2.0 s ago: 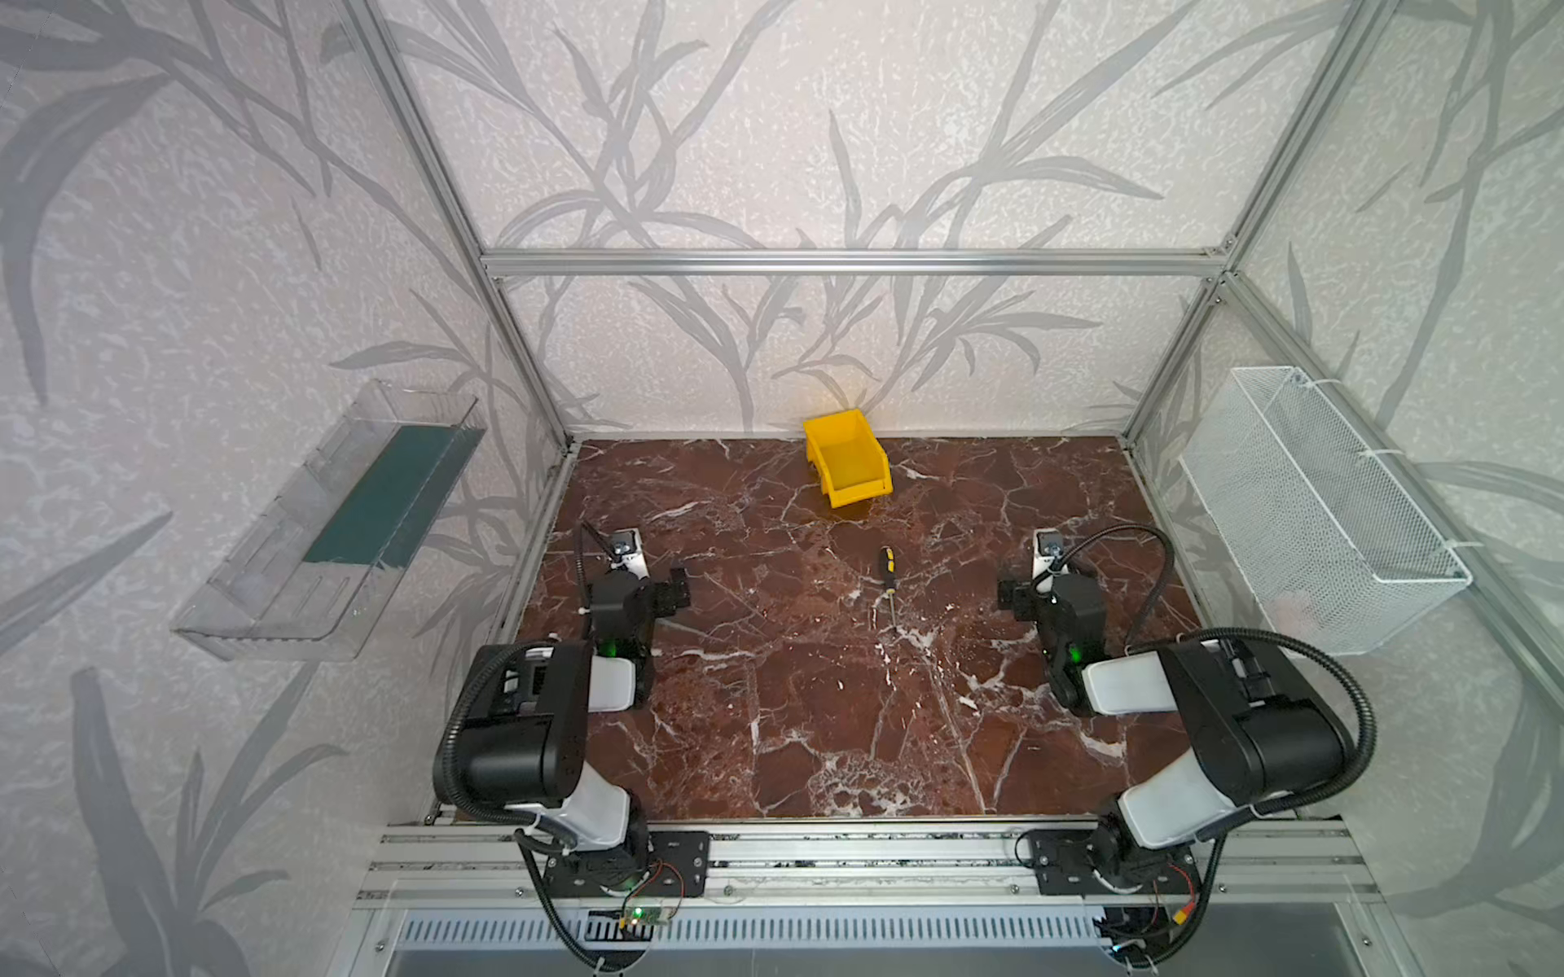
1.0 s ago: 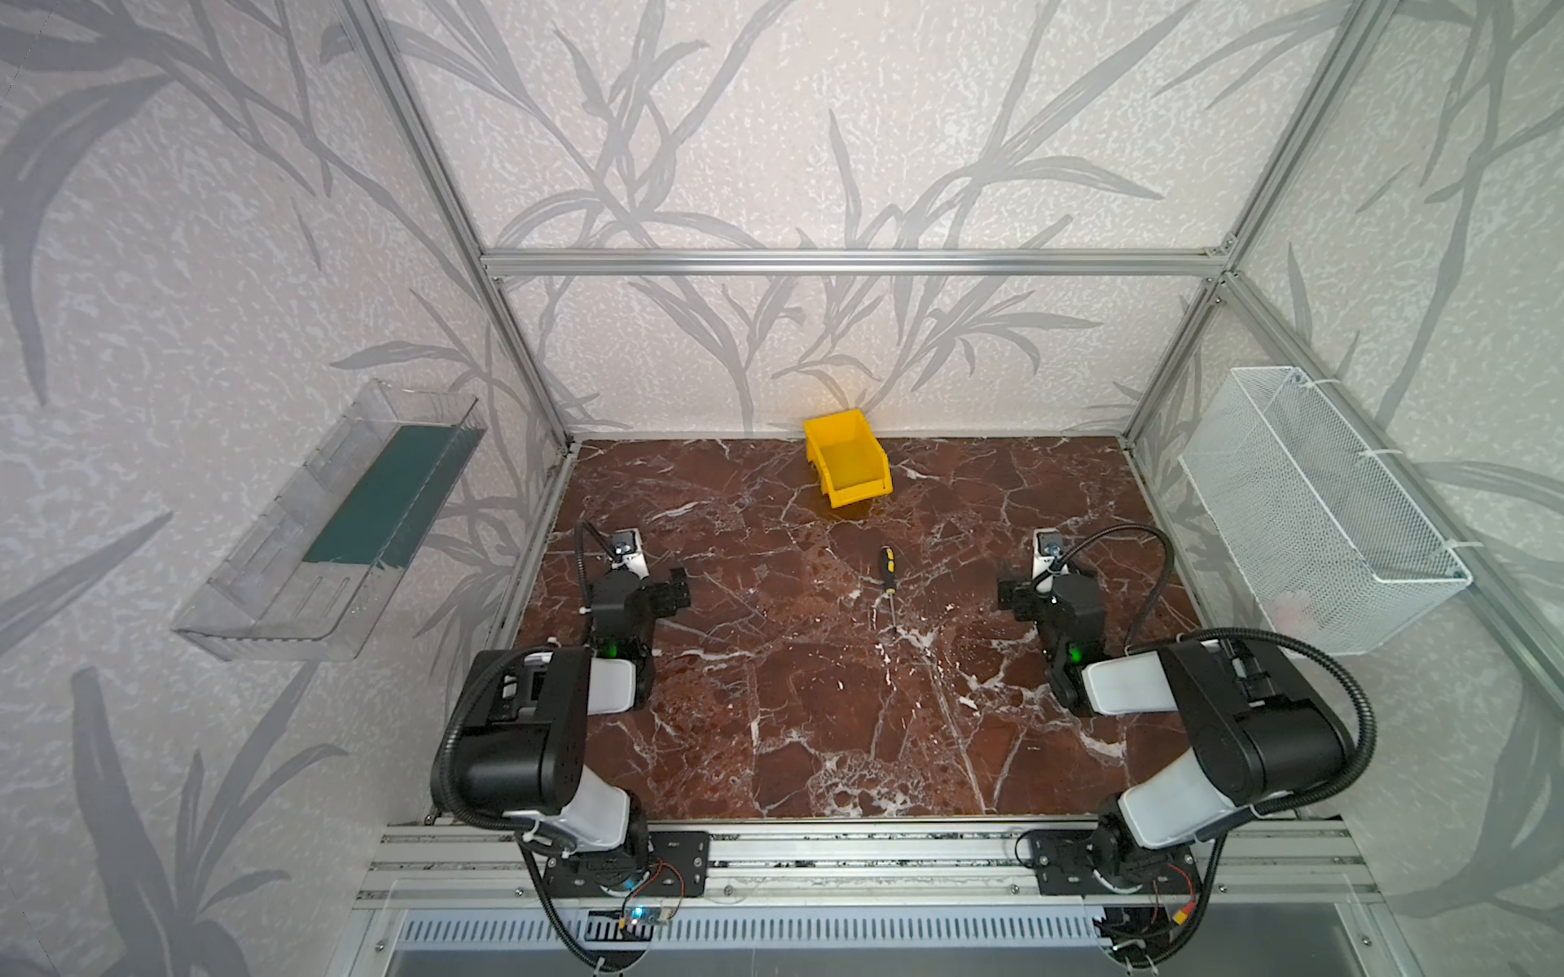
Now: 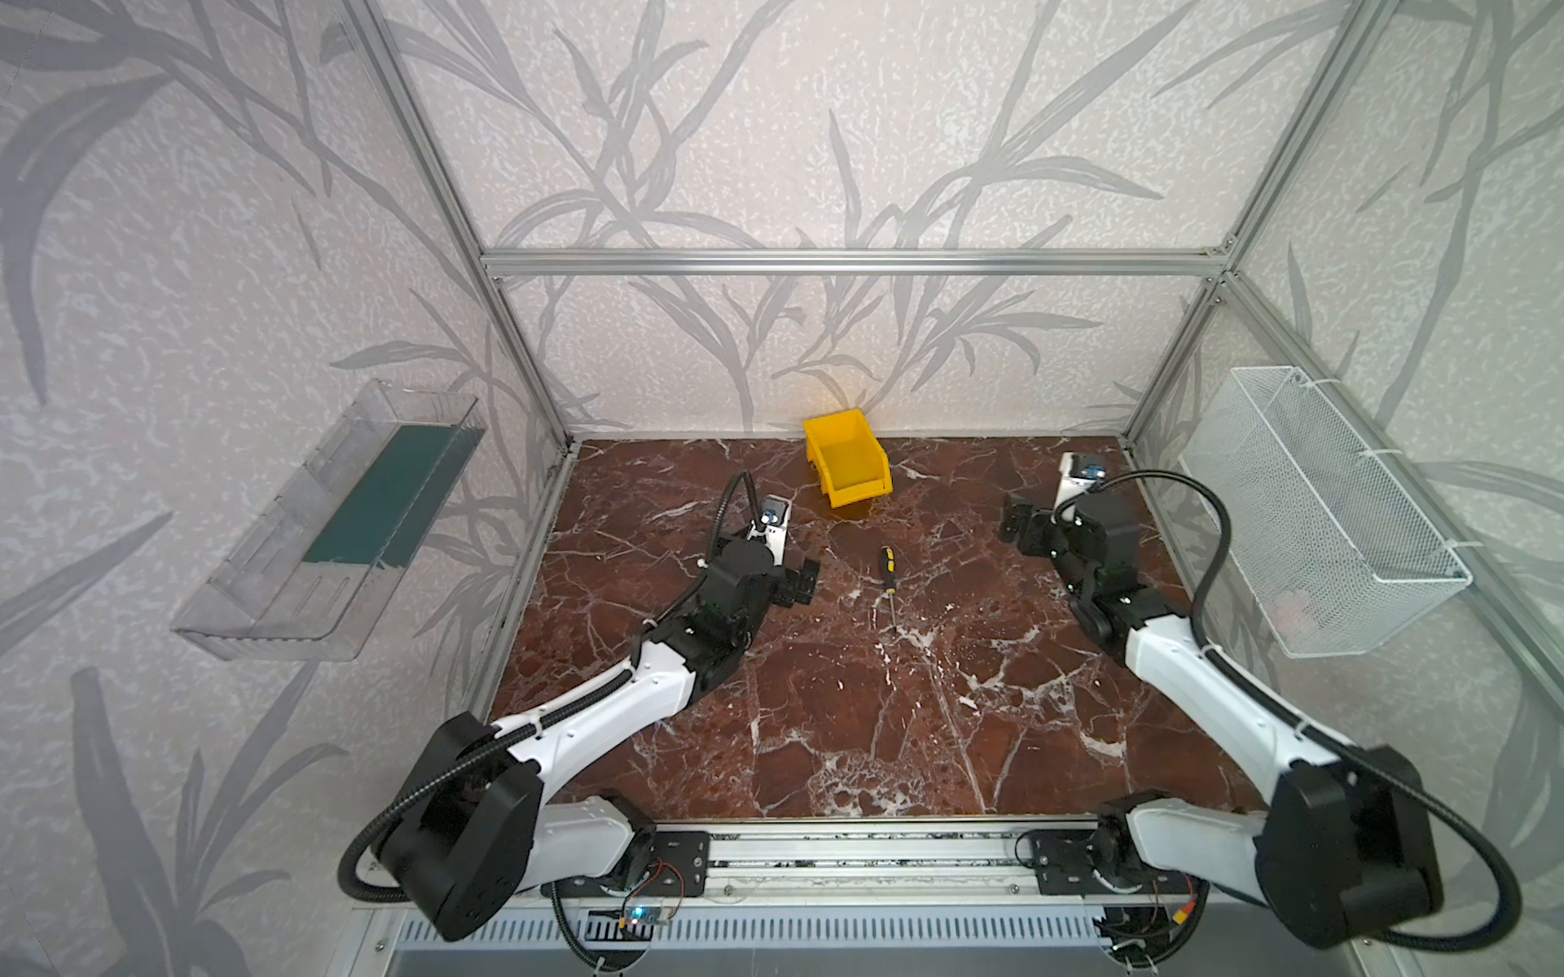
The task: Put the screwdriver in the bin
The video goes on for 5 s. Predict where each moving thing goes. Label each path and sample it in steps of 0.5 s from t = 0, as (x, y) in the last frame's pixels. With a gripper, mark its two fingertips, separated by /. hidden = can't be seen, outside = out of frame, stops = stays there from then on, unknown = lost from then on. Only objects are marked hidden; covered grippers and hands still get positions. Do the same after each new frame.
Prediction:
yellow plastic bin: (848, 457) (846, 457) (844, 457) (843, 454) (809, 510) (811, 584) stops
black and yellow screwdriver: (889, 574) (889, 574) (889, 574) (889, 574) (889, 574) hidden (889, 574) (889, 574) (889, 574) (899, 576) (981, 604)
left gripper: (819, 564)/(811, 598) (820, 562)/(815, 597) (821, 560)/(819, 596) (819, 557)/(819, 596) (785, 564)/(789, 603) (767, 601)/(772, 642) (792, 598)/(794, 642) (836, 598)/(824, 640) stops
right gripper: (1009, 506)/(1000, 535) (947, 491)/(946, 514) (893, 476)/(899, 488) (868, 474)/(877, 479) (845, 530)/(855, 537) (841, 596)/(853, 601) (863, 552)/(870, 586) (882, 557)/(885, 581) (877, 554)/(885, 576) (892, 559)/(902, 574) (974, 585)/(986, 596)

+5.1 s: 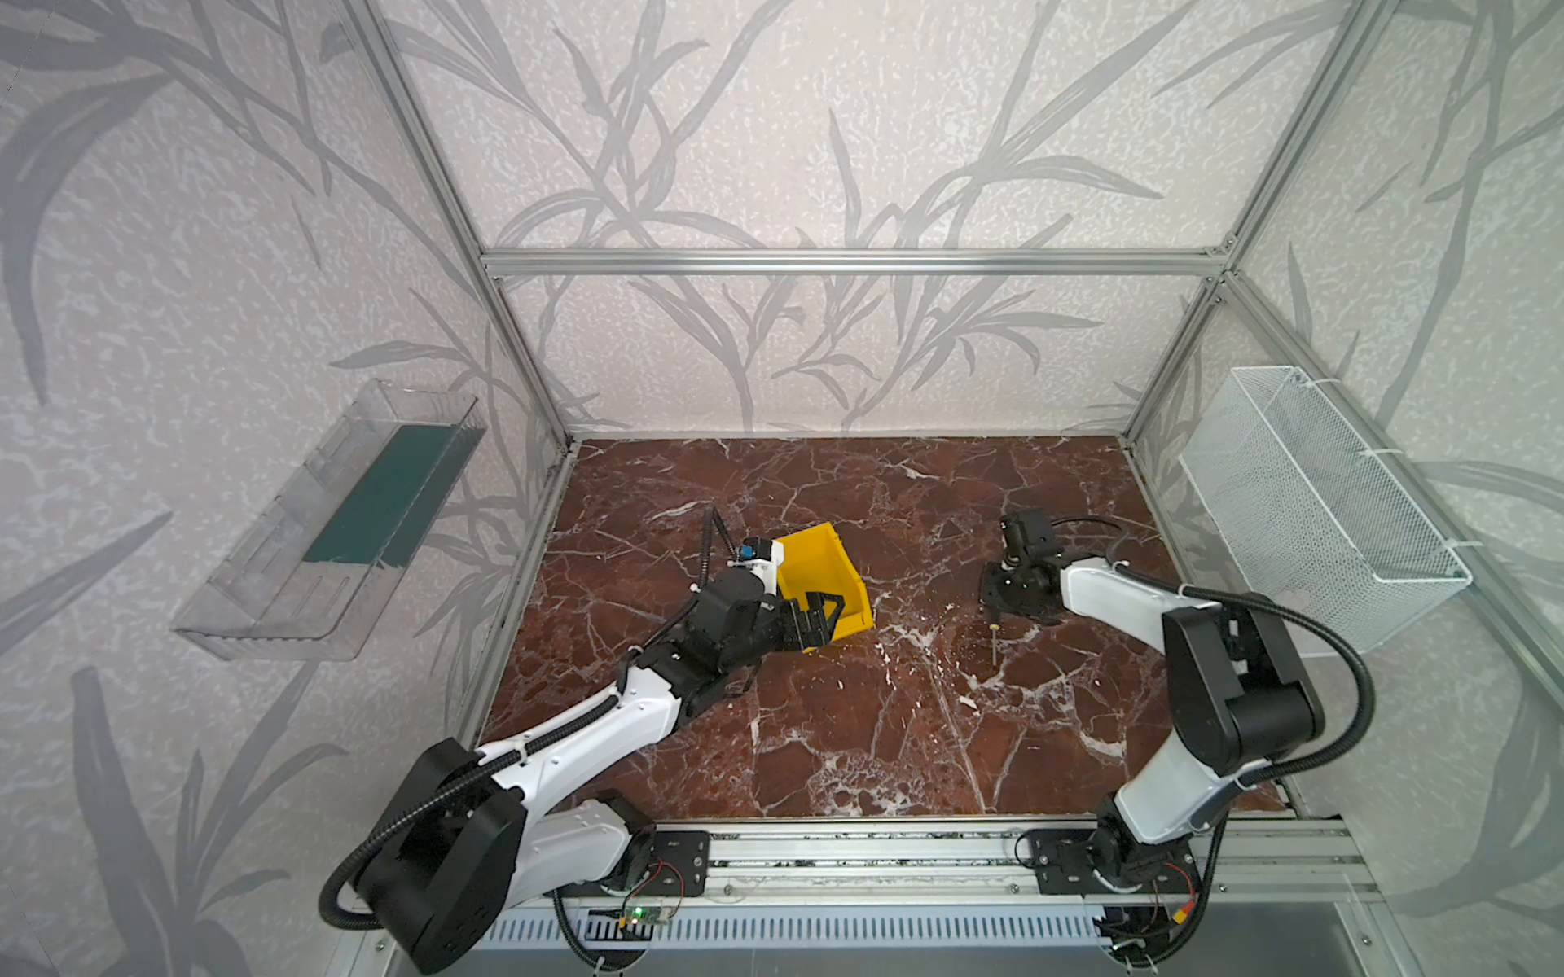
black and yellow screwdriver: (992, 608) (948, 551) (845, 548) (813, 571) stops
left gripper: (843, 598)/(828, 640) (813, 568)/(801, 608) (793, 563)/(778, 604) (786, 573)/(769, 612) (781, 582)/(765, 621) (779, 584)/(764, 624) (767, 581)/(755, 622) (718, 554)/(731, 591) (685, 567)/(697, 599) (652, 580)/(664, 608) (669, 572)/(679, 601)
right gripper: (985, 589)/(997, 598) (943, 528)/(953, 541) (841, 521)/(851, 533) (811, 545)/(823, 554) (806, 560)/(819, 568) (804, 565)/(822, 572) (819, 559)/(835, 570) (892, 520)/(890, 552) (946, 555)/(944, 583) (1001, 589)/(998, 614) (1018, 578)/(1015, 602)

